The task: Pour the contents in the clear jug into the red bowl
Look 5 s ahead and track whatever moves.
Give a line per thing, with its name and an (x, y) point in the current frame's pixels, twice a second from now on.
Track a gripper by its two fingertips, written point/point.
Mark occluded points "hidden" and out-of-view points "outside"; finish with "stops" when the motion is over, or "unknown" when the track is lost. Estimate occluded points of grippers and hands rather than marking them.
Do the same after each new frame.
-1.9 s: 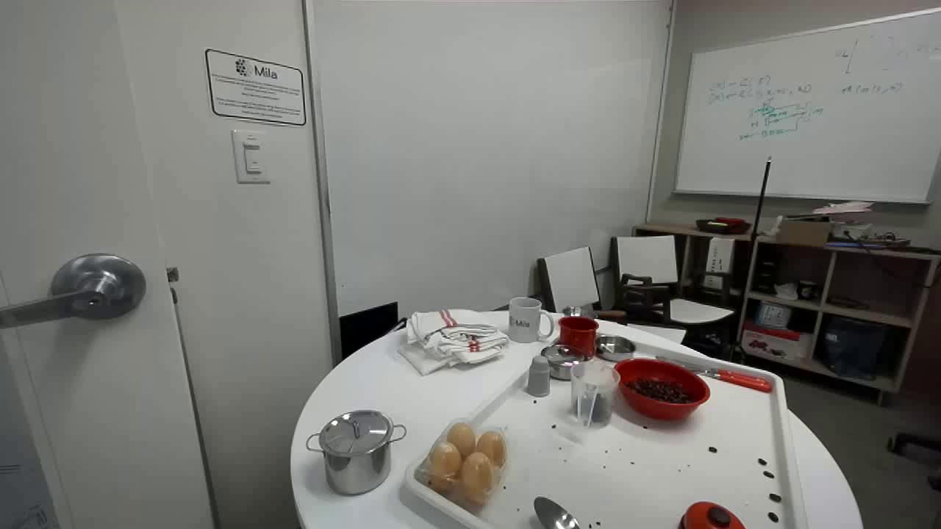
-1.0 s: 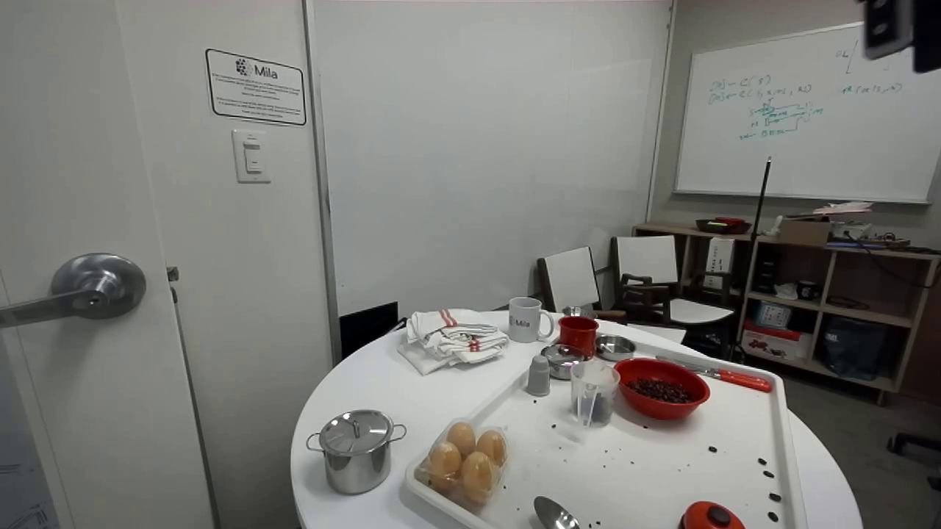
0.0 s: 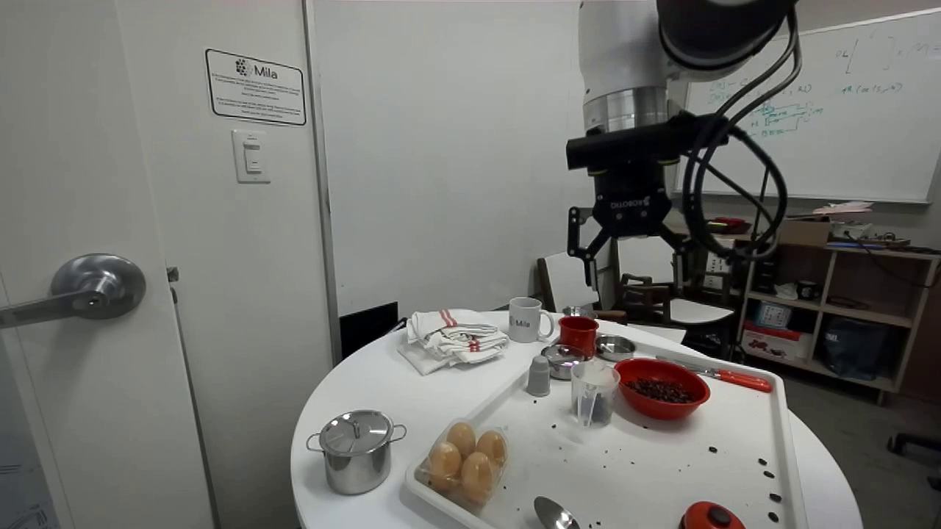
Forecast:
clear plastic jug: (594, 394) (594, 394) (594, 394) (594, 394) (594, 394) (594, 395) (588, 395) (591, 353) (626, 331) (685, 341) (704, 345)
gripper: (672, 287)/(596, 290) (669, 305)/(596, 308) (646, 348)/(584, 351) (631, 358)/(575, 359) (625, 388)/(572, 392) (617, 403)/(588, 406) (606, 404)/(590, 405) (599, 353)/(582, 355) (643, 325)/(625, 329) (702, 329)/(683, 333) (722, 329)/(701, 334)

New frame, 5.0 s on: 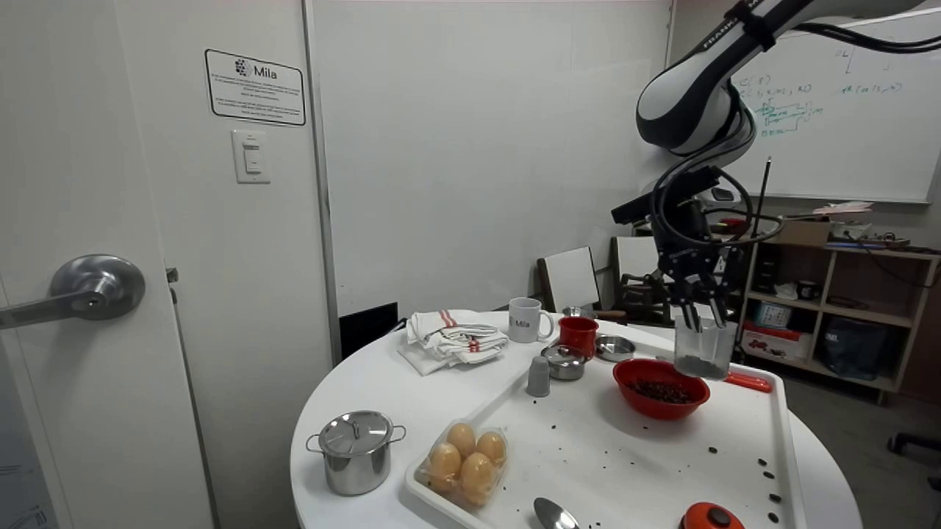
clear plastic jug: (704, 345) (677, 353) (685, 339) (675, 339) (665, 338) (658, 335) (688, 295) (699, 282) (696, 281) (690, 281) (684, 281)
gripper: (722, 329)/(701, 334) (691, 333)/(672, 339) (696, 311)/(679, 319) (688, 307)/(671, 313) (642, 321)/(629, 324) (669, 307)/(654, 308) (718, 261)/(699, 261) (735, 243)/(715, 243) (703, 264)/(684, 265) (680, 264)/(662, 267) (703, 244)/(685, 248)

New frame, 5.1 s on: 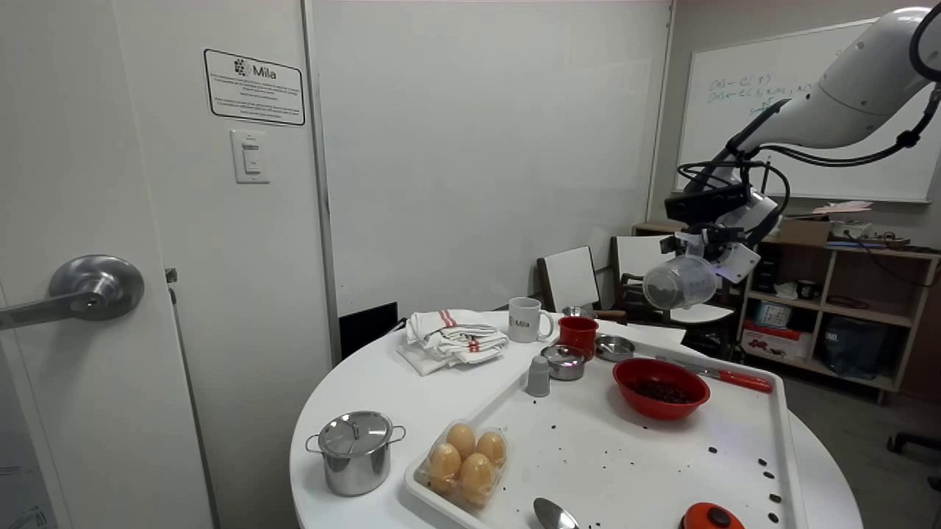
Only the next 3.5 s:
clear plastic jug: (682, 281) (684, 268) (686, 258) (689, 250) (692, 248) (695, 283) (688, 303) (662, 327)
gripper: (706, 241)/(688, 244) (710, 226)/(691, 229) (710, 221)/(691, 224) (715, 209)/(697, 212) (716, 206)/(698, 210) (713, 238)/(694, 244) (709, 255)/(690, 262) (688, 287)/(669, 293)

